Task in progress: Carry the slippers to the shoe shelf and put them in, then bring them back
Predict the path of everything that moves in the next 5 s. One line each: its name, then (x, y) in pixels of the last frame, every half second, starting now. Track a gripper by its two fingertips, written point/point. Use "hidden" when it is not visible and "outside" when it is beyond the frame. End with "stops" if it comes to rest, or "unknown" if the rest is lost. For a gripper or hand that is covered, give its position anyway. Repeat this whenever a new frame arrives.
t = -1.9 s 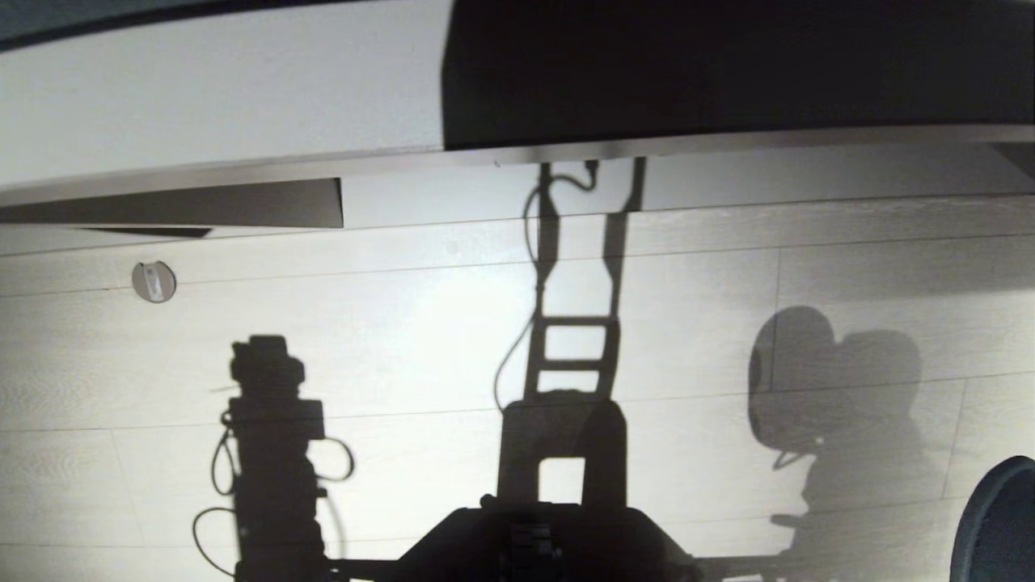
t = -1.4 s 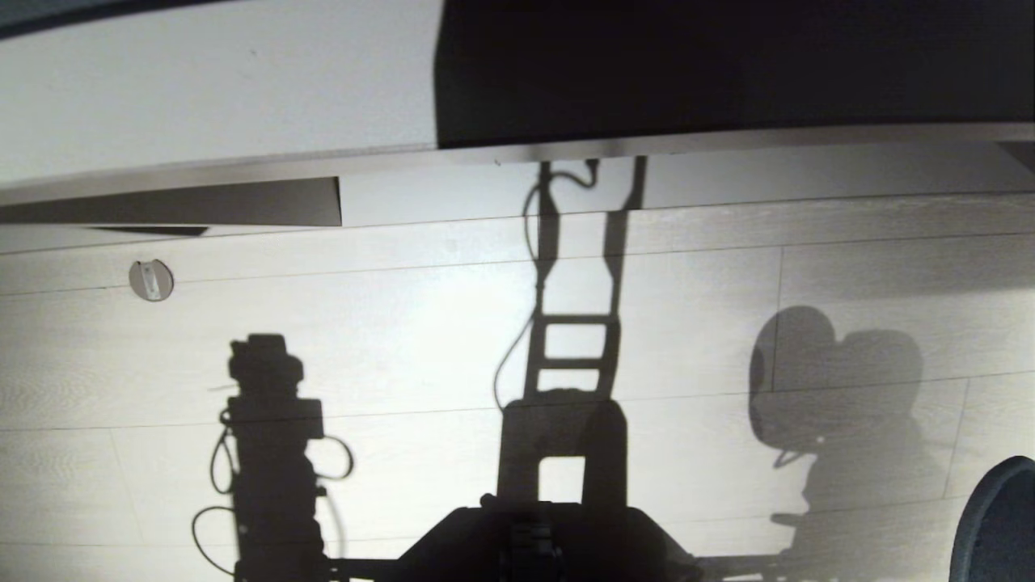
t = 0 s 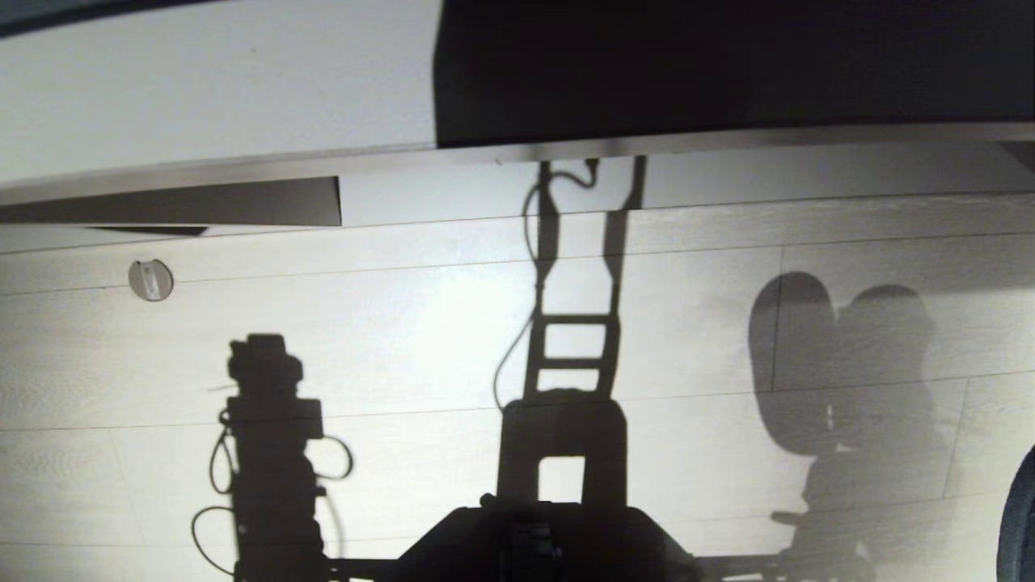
dark blue slipper: (1020, 530) (988, 486) (955, 443) (919, 390) (879, 308) (856, 238) (842, 193) (829, 165) (819, 145) (810, 141) (798, 144)
dark blue slipper: hidden hidden hidden (998, 371) (974, 307) (947, 242) (922, 195) (901, 167) (884, 147) (875, 142) (866, 142)
robot's right gripper: outside outside (970, 378)/(974, 378) (931, 332)/(935, 332) (900, 274)/(904, 274) (896, 191)/(899, 191) (882, 149)/(886, 149) (872, 119)/(875, 118) (865, 92)/(869, 91) (868, 89)/(871, 89) (842, 91)/(900, 86)

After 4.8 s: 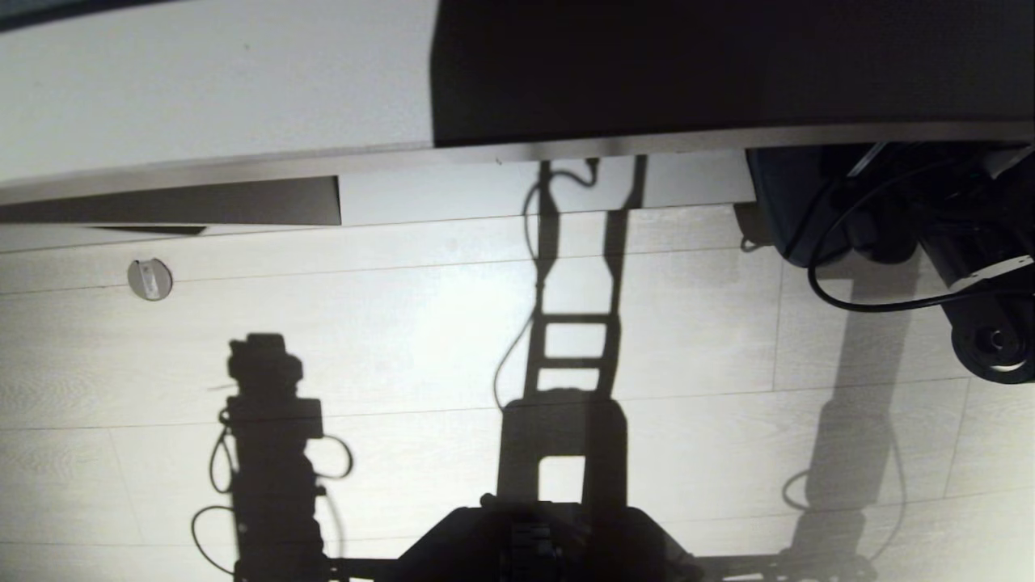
dark blue slipper: (804, 142) (791, 147) (784, 153) (772, 162) (783, 169) stops
robot's right gripper: (852, 90)/(890, 87) (836, 90)/(912, 85) (833, 97)/(924, 90) (820, 131)/(914, 123) (833, 134)/(932, 126) (854, 133)/(959, 125) (848, 175)/(952, 164) (843, 214)/(945, 203) (877, 217)/(986, 204) (972, 232)/outside outside

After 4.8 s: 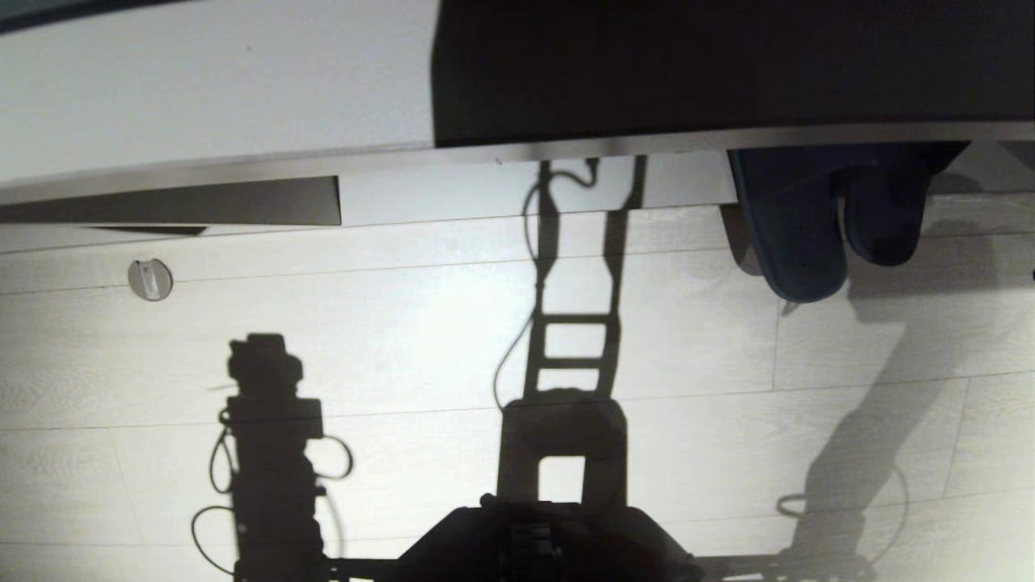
robot's right gripper: outside outside outside outside outside outside outside (1007, 328)/(1011, 328) (940, 318)/(999, 315) (912, 296)/(1006, 292) (886, 274)/(988, 271)

